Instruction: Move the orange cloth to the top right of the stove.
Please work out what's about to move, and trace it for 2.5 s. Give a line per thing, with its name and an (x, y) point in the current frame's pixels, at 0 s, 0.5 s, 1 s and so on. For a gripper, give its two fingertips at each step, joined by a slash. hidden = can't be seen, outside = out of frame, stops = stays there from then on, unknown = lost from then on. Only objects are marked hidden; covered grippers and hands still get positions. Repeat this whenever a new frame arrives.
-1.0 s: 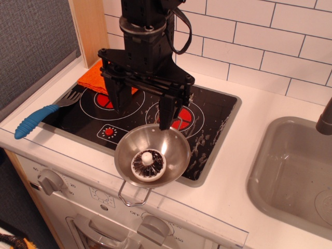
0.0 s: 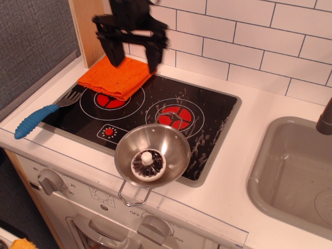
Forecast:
orange cloth: (118, 76) (118, 76) (118, 76) (156, 88) (196, 101) (210, 104)
black robot gripper: (116, 66)/(153, 73) (109, 68)/(137, 74) (109, 72)/(134, 79) (147, 83)/(176, 91) (185, 89)/(217, 99) (196, 81)/(231, 93)

